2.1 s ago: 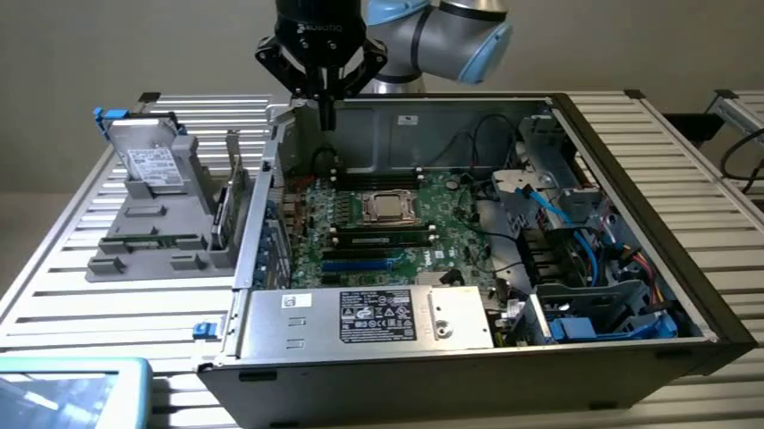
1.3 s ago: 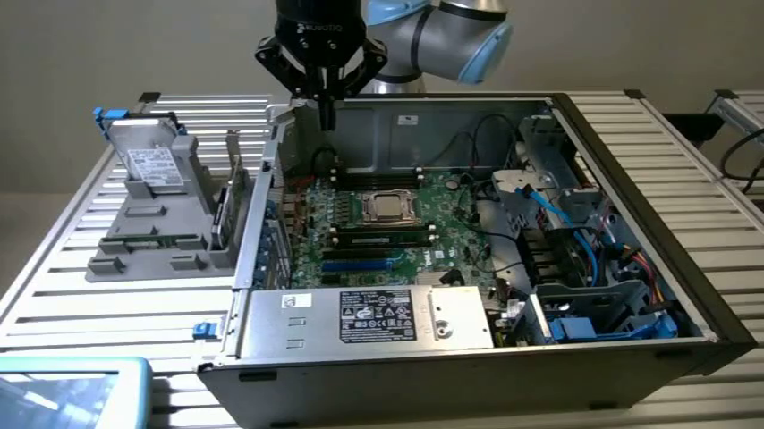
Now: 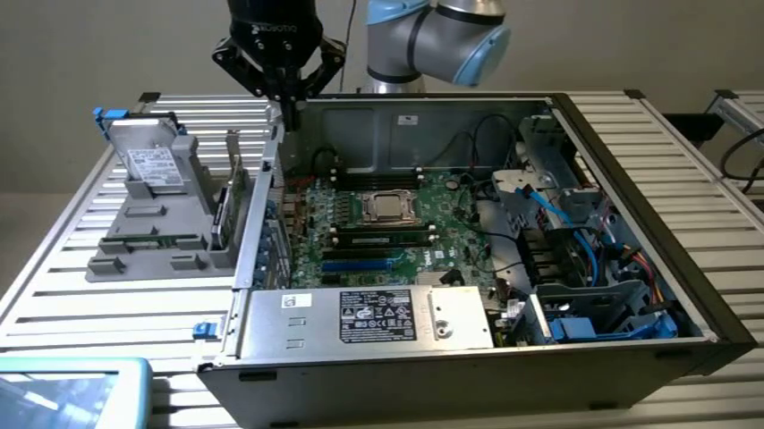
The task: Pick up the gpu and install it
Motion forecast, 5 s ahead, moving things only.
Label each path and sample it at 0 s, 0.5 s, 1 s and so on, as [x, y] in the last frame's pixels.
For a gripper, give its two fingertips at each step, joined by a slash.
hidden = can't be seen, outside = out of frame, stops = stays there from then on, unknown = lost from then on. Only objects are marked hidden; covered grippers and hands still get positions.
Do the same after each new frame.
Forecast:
gripper: [290, 124]/[289, 124] [271, 125]/[269, 125] [255, 125]/[253, 125] [239, 125]/[238, 125] [227, 125]/[226, 125] [217, 125]/[216, 125] [217, 124]/[215, 124] [212, 124]/[210, 124] [208, 121]/[207, 121] [203, 120]/[202, 120] [202, 118]/[200, 118]

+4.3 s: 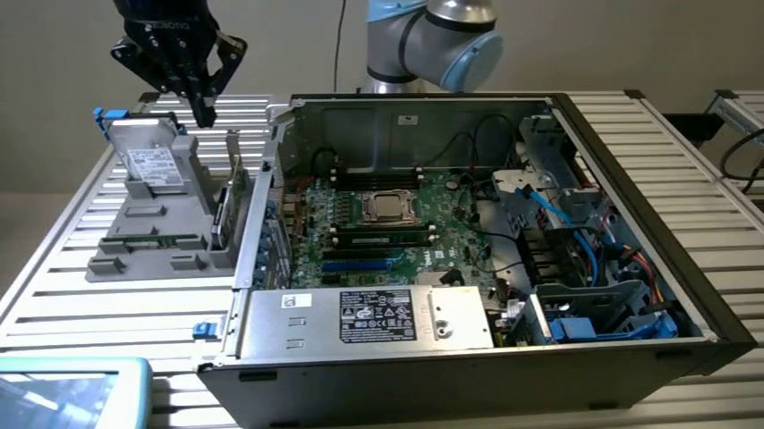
gripper: [206, 120]/[205, 119] [202, 118]/[200, 118] [202, 118]/[200, 118] [202, 118]/[200, 118] [202, 118]/[200, 118] [210, 118]/[192, 117] [212, 119]/[183, 118] [210, 125]/[180, 125] [211, 132]/[182, 132] [212, 138]/[184, 138] [212, 144]/[184, 144]

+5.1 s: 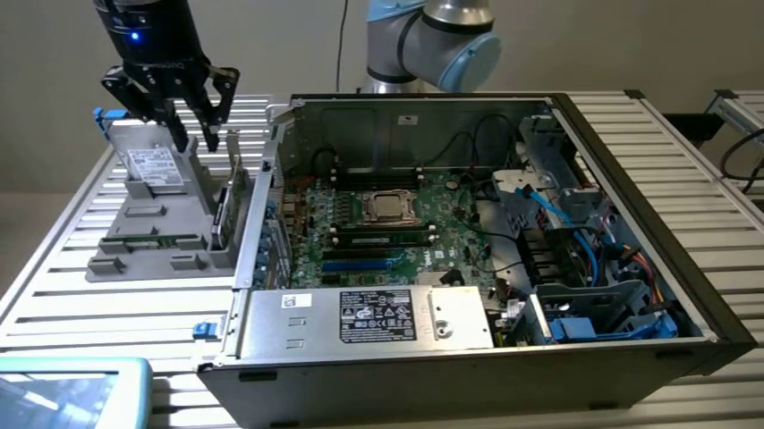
gripper: [212, 145]/[184, 145] [213, 148]/[185, 148] [214, 153]/[187, 152] [218, 158]/[185, 157] [220, 164]/[187, 162] [223, 169]/[191, 168] [227, 174]/[195, 172] [227, 177]/[195, 177] [227, 179]/[195, 179] [229, 183]/[197, 184] [231, 187]/[200, 188]

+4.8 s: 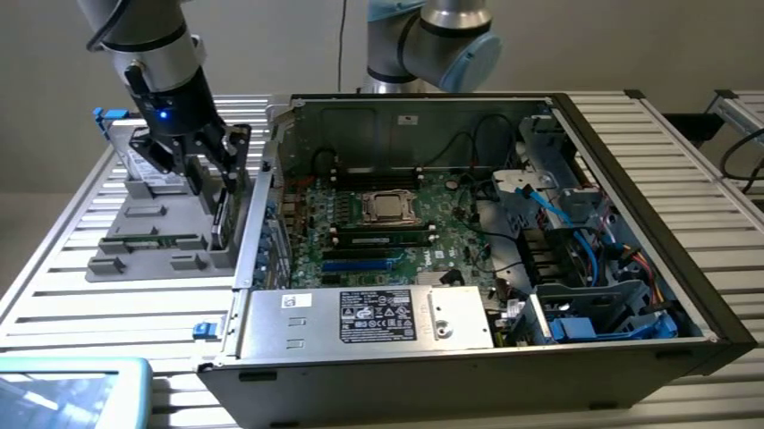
gripper: [230, 186]/[199, 187] [233, 189]/[202, 190] [234, 194]/[204, 195] [236, 198]/[205, 199] [237, 202]/[207, 203] [238, 206]/[209, 207] [240, 207]/[210, 208] [240, 207]/[210, 208] [240, 207]/[210, 208] [235, 208]/[215, 209] [232, 208]/[219, 209]

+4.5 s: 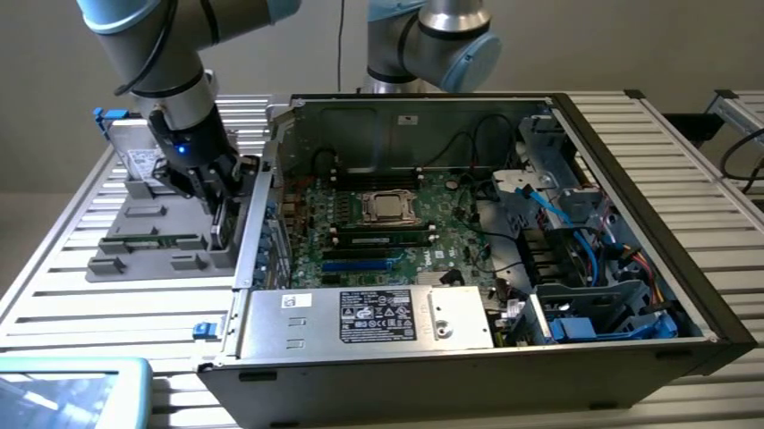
graphics card: [226, 207] [224, 205] [222, 202] [221, 199] [217, 188] [212, 178] [208, 168] [203, 156] [199, 143] [201, 128] [209, 113]
gripper: [235, 208]/[215, 209] [232, 208]/[219, 209] [231, 208]/[218, 209] [227, 199]/[214, 199] [223, 188]/[210, 188] [218, 175]/[204, 176] [212, 162]/[198, 163] [207, 148]/[192, 149] [203, 133]/[187, 134] [207, 118]/[191, 118] [214, 102]/[198, 103]

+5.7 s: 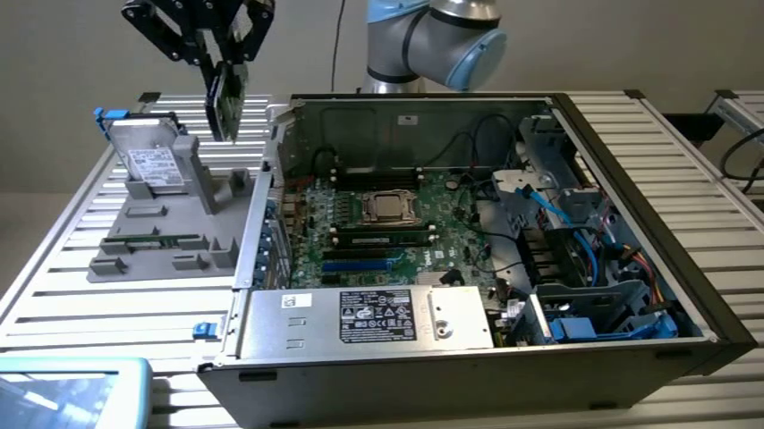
graphics card: [226, 100] [238, 97] [255, 96] [275, 95] [295, 95] [315, 95] [336, 96] [356, 97] [376, 99] [395, 101] [415, 103]
gripper: [233, 89]/[216, 89] [245, 87]/[227, 86] [262, 86]/[245, 86] [282, 86]/[265, 86] [303, 86]/[287, 85] [324, 86]/[307, 85] [345, 87]/[328, 86] [365, 89]/[349, 88] [385, 92]/[369, 91] [405, 94]/[389, 94] [424, 96]/[408, 96]

